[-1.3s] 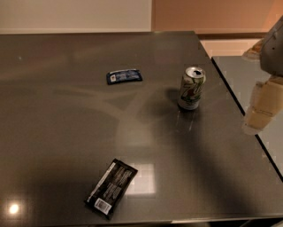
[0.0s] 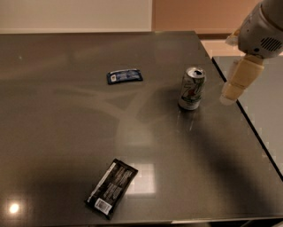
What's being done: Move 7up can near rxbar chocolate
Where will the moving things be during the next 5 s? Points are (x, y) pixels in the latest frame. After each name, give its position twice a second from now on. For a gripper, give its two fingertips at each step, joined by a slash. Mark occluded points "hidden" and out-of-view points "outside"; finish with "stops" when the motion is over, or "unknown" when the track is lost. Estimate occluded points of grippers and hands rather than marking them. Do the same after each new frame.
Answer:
7up can: (192, 88) (192, 88) (192, 88) (192, 88) (192, 88) (192, 88) (191, 89) (189, 91) (185, 97) (178, 107) (168, 125)
robot gripper: (226, 101)/(229, 41) (215, 92)/(219, 39) (207, 93)/(213, 44) (202, 99)/(207, 52) (197, 102)/(201, 57) (194, 98)/(197, 61) (191, 91)/(191, 74) (190, 93)/(190, 76) (187, 100)/(185, 81) (181, 112)/(177, 90) (172, 130)/(165, 106)

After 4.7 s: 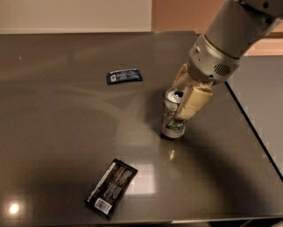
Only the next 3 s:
7up can: (175, 113) (166, 127) (158, 135) (157, 136) (152, 138) (145, 140) (138, 141)
robot gripper: (178, 118)/(173, 94) (169, 133)/(162, 108) (163, 142)/(154, 116) (162, 143)/(152, 117) (158, 146)/(146, 118) (152, 148)/(139, 119) (146, 151)/(131, 121)

